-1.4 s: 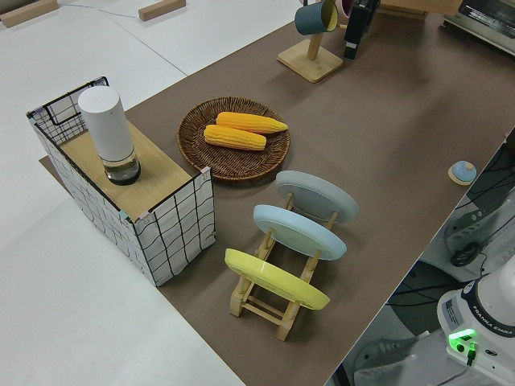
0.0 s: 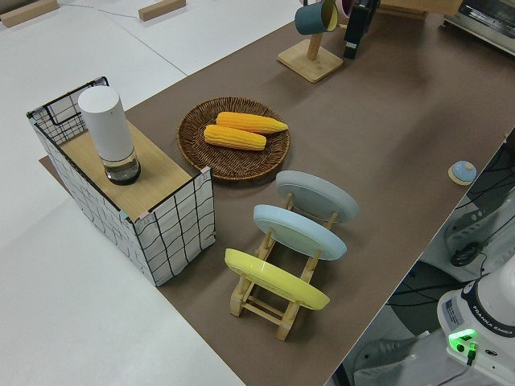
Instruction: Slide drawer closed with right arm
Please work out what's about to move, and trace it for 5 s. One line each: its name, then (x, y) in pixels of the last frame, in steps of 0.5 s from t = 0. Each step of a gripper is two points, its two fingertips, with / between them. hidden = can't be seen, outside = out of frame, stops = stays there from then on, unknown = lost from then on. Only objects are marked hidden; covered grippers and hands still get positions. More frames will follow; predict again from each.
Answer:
right gripper: outside outside outside (427, 13)/(430, 15) (418, 20)/(422, 21) outside outside outside outside outside outside

